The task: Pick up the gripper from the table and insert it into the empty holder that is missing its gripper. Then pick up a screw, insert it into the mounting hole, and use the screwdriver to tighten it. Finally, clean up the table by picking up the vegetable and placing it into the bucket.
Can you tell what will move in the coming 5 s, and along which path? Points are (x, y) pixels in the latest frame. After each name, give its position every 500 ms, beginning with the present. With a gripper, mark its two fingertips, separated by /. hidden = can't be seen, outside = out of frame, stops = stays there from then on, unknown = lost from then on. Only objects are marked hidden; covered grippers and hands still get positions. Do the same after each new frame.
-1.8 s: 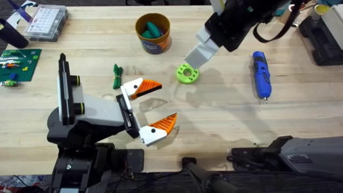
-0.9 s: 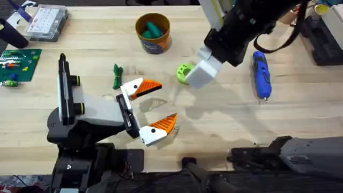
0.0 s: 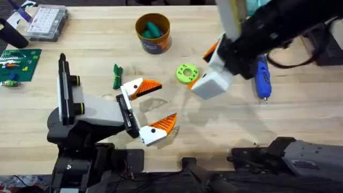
left gripper: (162, 86)/(177, 113) (161, 83)/(177, 112) (161, 80)/(177, 112) (161, 80)/(177, 112) (161, 80)/(177, 112) (162, 83)/(177, 112) (162, 85)/(177, 113) (163, 86)/(177, 113) (167, 94)/(172, 105) (169, 98)/(170, 99) (169, 98)/(170, 99)
right gripper: (189, 87)/(203, 58) (183, 89)/(197, 61) (178, 90)/(191, 64) (162, 98)/(174, 71) (161, 97)/(173, 70) (162, 98)/(174, 71) (163, 99)/(174, 71) (163, 99)/(174, 71) (163, 99)/(175, 72) (195, 81)/(216, 59) (240, 61)/(271, 51)

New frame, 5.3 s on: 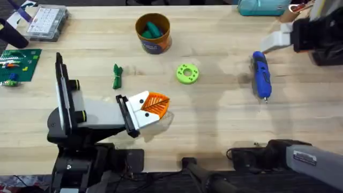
blue electric screwdriver: (262, 76) (262, 76) (262, 76) (262, 76) (260, 74) (265, 60) (288, 12) hidden hidden hidden (177, 7)
right gripper: (263, 53)/(298, 52) (254, 61)/(283, 62) (244, 70)/(270, 70) (245, 70)/(269, 70) (251, 68)/(266, 69) (250, 66)/(266, 67) outside outside outside outside outside

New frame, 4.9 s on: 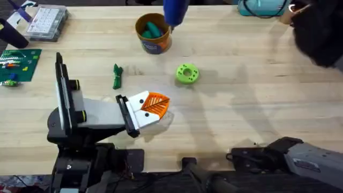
blue electric screwdriver: (176, 5) (179, 13) (169, 19) (152, 27) (143, 30) (134, 28) (131, 31) (128, 36) (124, 42) (120, 48) (120, 49)
right gripper: outside outside (163, 1)/(166, 0) (139, 13)/(143, 0) (128, 19)/(132, 1) (117, 16)/(121, 0) (113, 19)/(118, 0) (112, 32)/(116, 12) (112, 48)/(116, 28) (113, 63)/(115, 43) (112, 64)/(115, 44)

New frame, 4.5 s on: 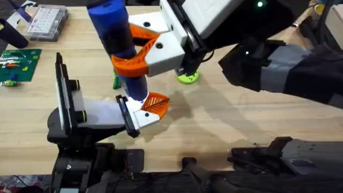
blue electric screwdriver: (120, 48) (120, 49) (121, 49) (120, 51) (120, 53) (121, 54) (120, 36) (143, 20) (199, 16) (213, 33) (227, 50)
left gripper: (169, 98)/(170, 99) (169, 98)/(170, 99) (169, 98)/(170, 99) (169, 98)/(170, 99) (169, 98)/(170, 99) (169, 98)/(170, 99) (169, 98)/(170, 99) (169, 98)/(170, 99) (169, 97)/(170, 99) (167, 94)/(171, 101) (164, 91)/(171, 103)
right gripper: (113, 63)/(115, 43) (112, 64)/(115, 44) (112, 64)/(115, 45) (112, 66)/(116, 46) (113, 68)/(116, 47) (113, 68)/(116, 48) (110, 57)/(114, 35) outside outside outside outside

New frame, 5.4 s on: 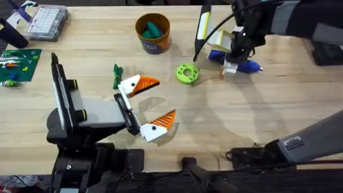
left gripper: (160, 83)/(175, 109) (143, 67)/(168, 88) (118, 59)/(154, 67) (97, 56)/(138, 57) (94, 70)/(128, 67) (99, 79)/(128, 75) (101, 80)/(129, 76) (101, 80)/(129, 76) (98, 73)/(129, 71) (94, 69)/(127, 67) (90, 65)/(124, 64)
right gripper: (221, 78)/(228, 53) (234, 14)/(256, 1) (264, 22)/(305, 9) (268, 36)/(312, 24) (262, 43)/(304, 31) (263, 43)/(305, 31) (263, 43)/(305, 31) (263, 43)/(305, 31) (261, 48)/(301, 38) (259, 52)/(296, 44) (257, 56)/(291, 51)

